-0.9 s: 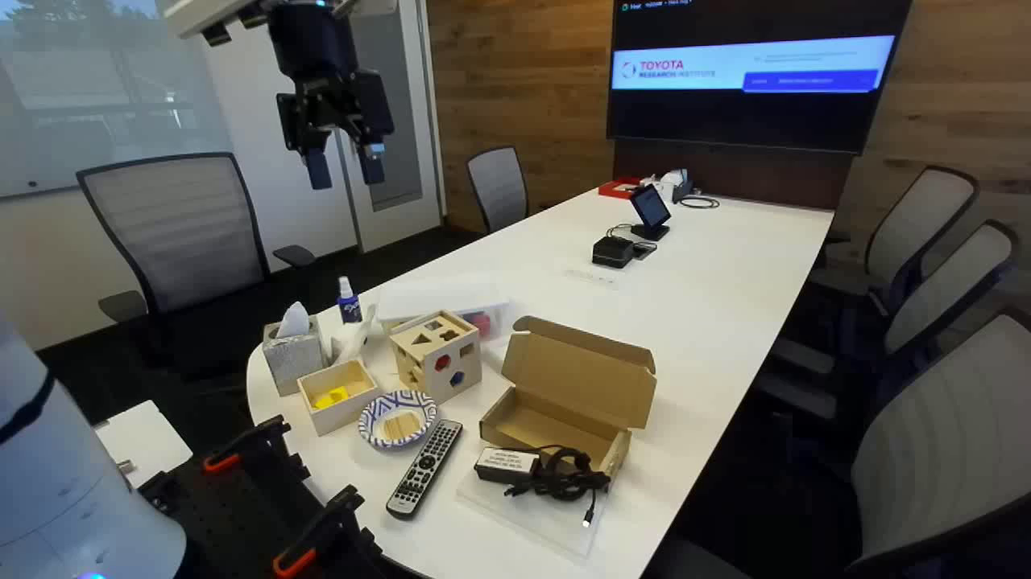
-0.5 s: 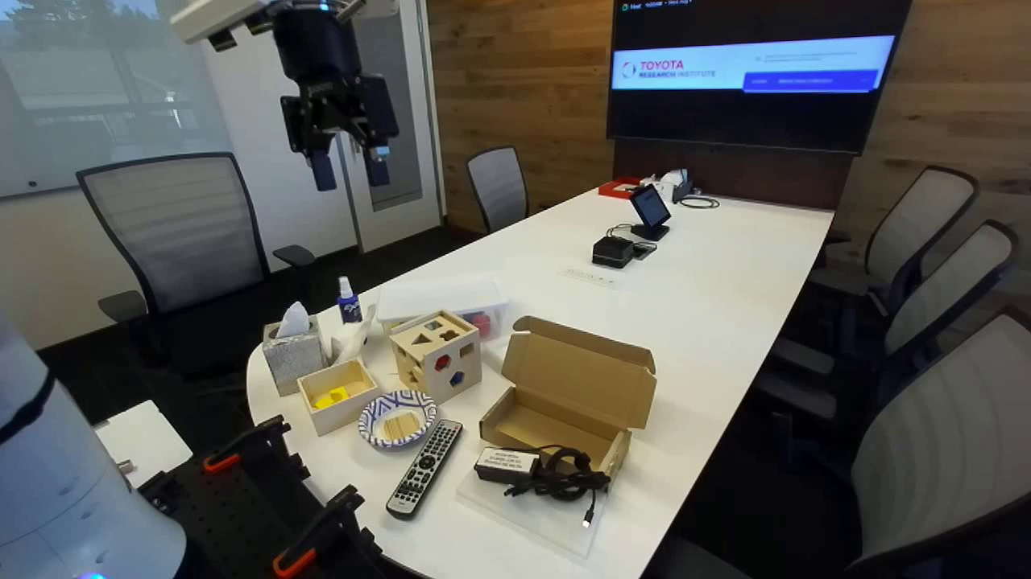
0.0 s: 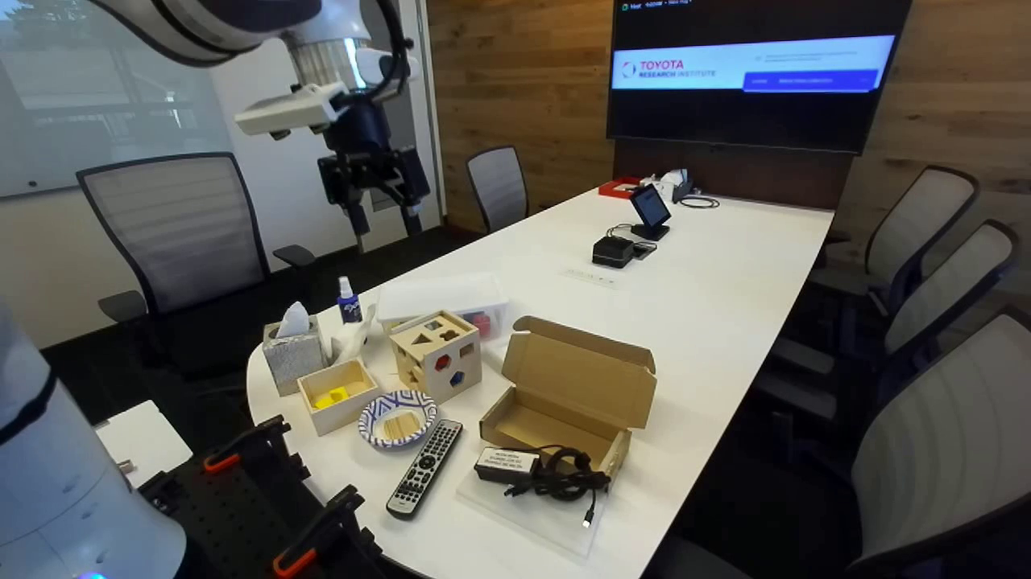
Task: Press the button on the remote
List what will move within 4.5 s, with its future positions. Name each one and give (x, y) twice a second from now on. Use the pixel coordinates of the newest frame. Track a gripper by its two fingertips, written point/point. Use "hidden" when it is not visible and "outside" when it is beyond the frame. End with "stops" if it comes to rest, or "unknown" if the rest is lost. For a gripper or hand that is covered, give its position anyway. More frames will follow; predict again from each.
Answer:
gripper: (415, 232)/(366, 232) (433, 305)/(390, 295) (414, 360)/(397, 352) (401, 396)/(401, 396) (408, 423)/(408, 423) (410, 443)/(410, 443) (415, 451)/(415, 451) (424, 457)/(423, 457) stops

